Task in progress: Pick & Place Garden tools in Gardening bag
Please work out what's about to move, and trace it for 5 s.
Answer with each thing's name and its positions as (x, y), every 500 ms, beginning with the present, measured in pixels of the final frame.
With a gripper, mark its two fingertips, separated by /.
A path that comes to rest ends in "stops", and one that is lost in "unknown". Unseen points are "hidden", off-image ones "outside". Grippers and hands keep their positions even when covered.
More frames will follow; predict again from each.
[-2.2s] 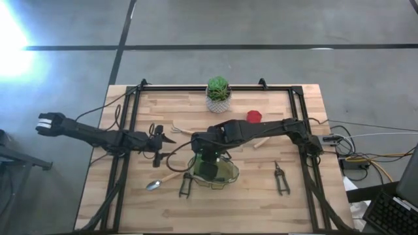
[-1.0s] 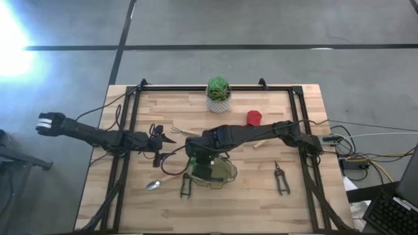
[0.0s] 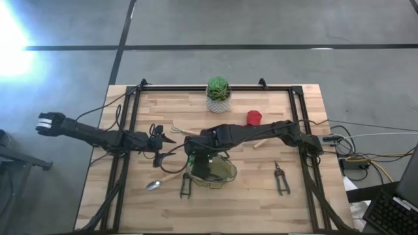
robot's right gripper: (196, 161)/(197, 157) (195, 162)/(196, 154) (200, 162)/(201, 153) (221, 148)/(223, 141) (226, 137)/(228, 132) (247, 129)/(249, 125) (252, 113)/(254, 112) (246, 110)/(251, 109) (248, 113)/(259, 115) (244, 114)/(255, 117) (252, 122)/(262, 123)

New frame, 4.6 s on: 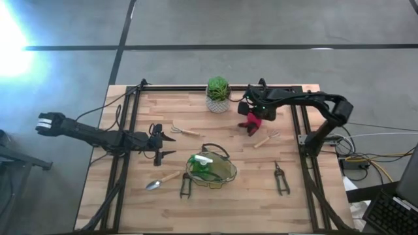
red and black glove: (251, 123) (261, 126) (262, 128) (263, 129) (262, 122) (252, 106) (247, 110) (244, 125) (247, 141) (254, 155) (246, 162)
robot's right gripper: (244, 116)/(255, 118) (253, 123)/(264, 124) (259, 125)/(264, 125) (260, 126)/(262, 126) (259, 116)/(261, 116) (246, 96)/(247, 96) (239, 101)/(240, 100) (234, 120)/(235, 118) (241, 141)/(241, 139) (248, 156)/(248, 153) (240, 162)/(240, 160)

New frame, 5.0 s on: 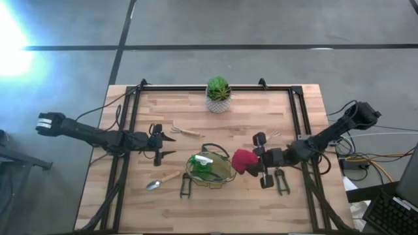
red and black glove: (246, 162) (238, 161) (229, 161) (221, 162) (218, 162) (216, 162) (218, 161) (217, 161) (216, 162) stops
robot's right gripper: (240, 162)/(240, 160) (232, 159)/(232, 157) (223, 163)/(223, 160) (214, 161)/(214, 159) (211, 161)/(211, 159) (210, 161)/(210, 159) (211, 161)/(211, 158) (212, 161)/(212, 159) (210, 161)/(210, 159) (211, 166)/(211, 164) (211, 167)/(211, 165)

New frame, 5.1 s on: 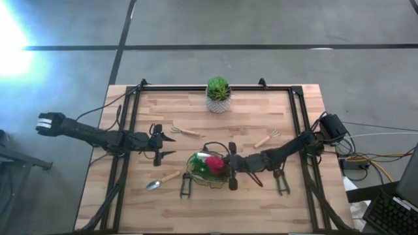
robot's right gripper: (211, 167)/(212, 165) (212, 169)/(212, 163) (213, 169)/(214, 160) (215, 171)/(216, 159) (222, 170)/(223, 158) (236, 162)/(238, 151) (263, 156)/(269, 148) (282, 165)/(290, 161) (278, 177)/(286, 174) stops

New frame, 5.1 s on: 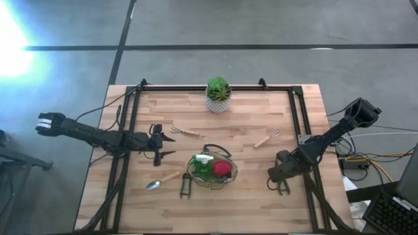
dark pruning shears: (281, 179) (283, 179) (284, 178) (276, 177) (263, 164) (261, 157) (262, 161) (258, 167) (251, 170) (243, 173) (237, 173)
robot's right gripper: (280, 179)/(288, 176) (284, 177)/(287, 176) (286, 177)/(286, 177) (276, 174)/(277, 174) (263, 162)/(263, 162) (259, 146)/(259, 145) (265, 159)/(265, 158) (263, 165)/(263, 164) (252, 170)/(252, 170) (243, 170)/(243, 170) (237, 168)/(237, 168)

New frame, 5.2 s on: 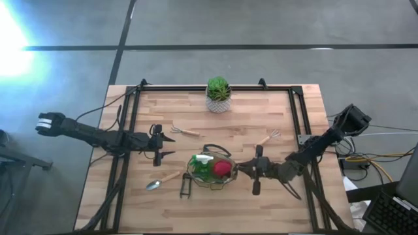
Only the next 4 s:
dark pruning shears: (234, 172) (231, 169) (228, 170) (229, 168) (229, 165) stops

